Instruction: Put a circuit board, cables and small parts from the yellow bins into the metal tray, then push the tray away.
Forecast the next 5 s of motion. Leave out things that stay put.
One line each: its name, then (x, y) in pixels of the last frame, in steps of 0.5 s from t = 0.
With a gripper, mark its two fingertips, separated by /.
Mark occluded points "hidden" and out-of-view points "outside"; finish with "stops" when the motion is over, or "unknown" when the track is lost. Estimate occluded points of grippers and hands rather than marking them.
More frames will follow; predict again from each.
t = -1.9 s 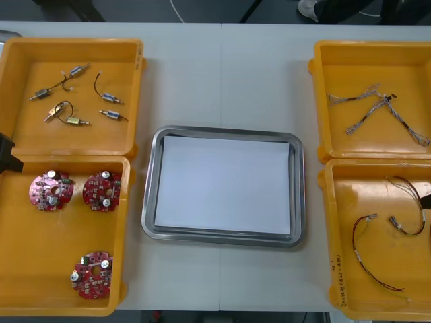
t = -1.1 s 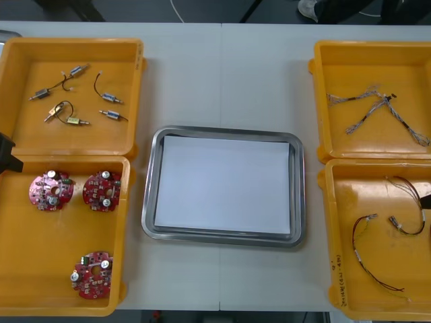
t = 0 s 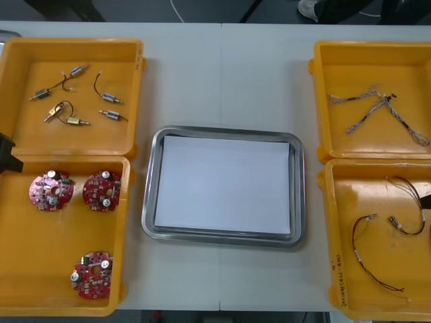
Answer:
left gripper: (22, 166)/(20, 170) (22, 166)/(20, 170) (22, 166)/(20, 170) (22, 166)/(20, 170) (22, 167)/(21, 171) (24, 174)/(23, 179) (39, 184)/(38, 189) (53, 191)/(51, 198) (60, 192)/(51, 203) (62, 191)/(48, 207) (61, 192)/(48, 209)

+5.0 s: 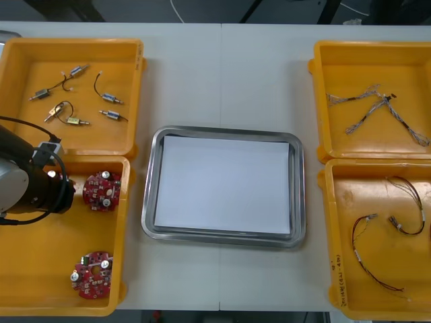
round red circuit board: (51, 191) (51, 191) (55, 191) (57, 188) (54, 183) (66, 180) (99, 180) (127, 184) (152, 191) (177, 199) (178, 205)
red, black and yellow cable: hidden hidden hidden (430, 242) (429, 241) (429, 241) hidden hidden hidden (426, 174) (423, 180)
left gripper: (61, 192)/(48, 209) (60, 192)/(50, 210) (59, 195)/(53, 206) (57, 196)/(54, 202) (53, 192)/(51, 199) (64, 190)/(62, 196) (98, 190)/(95, 196) (126, 193)/(123, 199) (150, 198)/(146, 204) (174, 204)/(170, 209) (175, 209)/(171, 215)
right gripper: outside (422, 246)/(422, 252) (419, 249)/(419, 255) (418, 251)/(418, 256) (422, 251)/(423, 256) (424, 250)/(425, 256) outside outside outside outside (426, 188)/(428, 192)

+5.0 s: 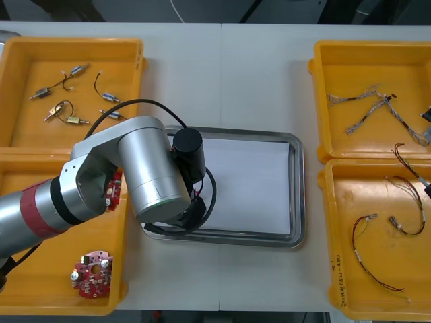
red, black and yellow cable: (423, 180) (420, 183) (416, 184) (379, 174) (328, 172) (284, 177) (266, 185) (253, 193) (252, 198) (251, 201) (251, 201)
left gripper: (175, 209)/(171, 215) (180, 205)/(168, 219) (176, 194)/(163, 208) (154, 156)/(138, 170) (116, 128)/(97, 142) (84, 120)/(59, 129) (70, 109)/(45, 115) (61, 96)/(36, 100) (55, 92)/(35, 92) (49, 87)/(35, 84) (49, 86)/(35, 83)
right gripper: (426, 188)/(428, 192) (422, 190)/(425, 194) (417, 190)/(420, 194) (379, 178)/(381, 182) (327, 174)/(330, 179) (284, 178)/(286, 183) (267, 187)/(268, 192) (255, 196)/(255, 202) (252, 202)/(253, 208) (251, 207)/(251, 213) (251, 202)/(251, 216)

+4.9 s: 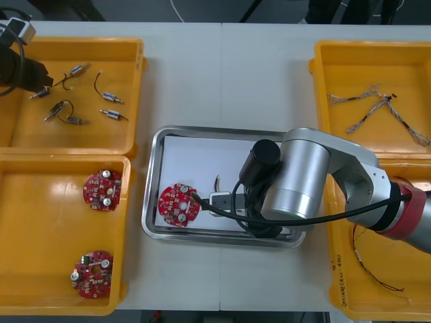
small metal solenoid with wire: (43, 93) (43, 93) (43, 93) (43, 93) (43, 93) (43, 93) (44, 91) (46, 88) (49, 84) (50, 80) (44, 74)
left gripper: (50, 84)/(35, 82) (46, 94)/(36, 84) (48, 97)/(39, 86) (49, 100)/(40, 87) (50, 98)/(40, 87) (48, 97)/(41, 89) (47, 94)/(42, 89) (48, 91)/(42, 88) (50, 87)/(45, 84) (51, 84)/(46, 80) (45, 78)/(40, 74)
right gripper: (251, 204)/(251, 217) (253, 195)/(253, 213) (283, 170)/(283, 188) (310, 131)/(306, 149) (356, 106)/(352, 120) (389, 108)/(383, 121) (411, 106)/(404, 120) (421, 103)/(414, 118) (414, 108)/(406, 121) (408, 113)/(399, 124) (407, 116)/(398, 126)

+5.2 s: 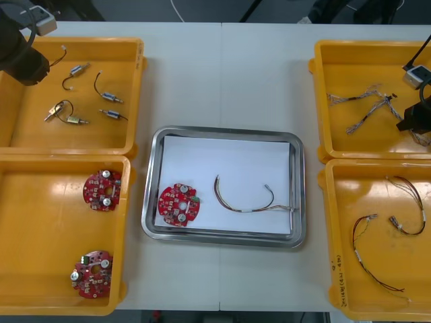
small metal solenoid with wire: (41, 71) (57, 70) (109, 79) (145, 93) (155, 114) (166, 135) (173, 150) stops
twisted grey wire bundle: (404, 122) (404, 122) (404, 122) (405, 119) (407, 110) (409, 100) (406, 89) (397, 78) (358, 89) (312, 116) (270, 142)
left gripper: (42, 75)/(37, 70) (57, 73)/(53, 69) (111, 82)/(106, 78) (147, 96)/(142, 93) (158, 117)/(152, 114) (168, 138)/(163, 135) (176, 153)/(170, 150) (181, 155)/(167, 148) (177, 142)/(161, 134) (134, 116)/(114, 111) (88, 94)/(65, 90)
right gripper: (407, 118)/(399, 128) (408, 120)/(399, 131) (409, 125)/(401, 133) (411, 123)/(404, 130) (415, 114)/(410, 119) (420, 104)/(416, 109) (420, 93)/(418, 97) (413, 82)/(411, 87) (374, 90)/(372, 95) (327, 115)/(325, 119) (283, 140)/(282, 145)

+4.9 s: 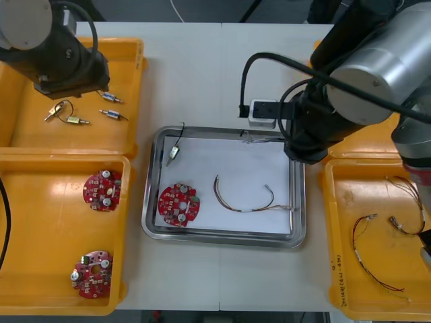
twisted grey wire bundle: (275, 140) (252, 151) (251, 156) (251, 158) stops
left gripper: (91, 94)/(67, 90) (77, 96)/(55, 90) (63, 100)/(47, 96) (61, 104)/(46, 99) (59, 108)/(45, 101) (59, 111)/(46, 104) (60, 113)/(49, 105) (62, 113)/(50, 105) (64, 115)/(54, 106) (64, 115)/(55, 107) (61, 113)/(55, 108)
right gripper: (288, 138)/(287, 143) (264, 149)/(264, 153) (261, 155)/(261, 159) (266, 155)/(266, 164) (271, 155)/(270, 168) (286, 147)/(284, 163) (329, 136)/(323, 150) (376, 145)/(371, 153) (402, 166)/(400, 172) (409, 183)/(410, 190) (418, 197)/(419, 203)

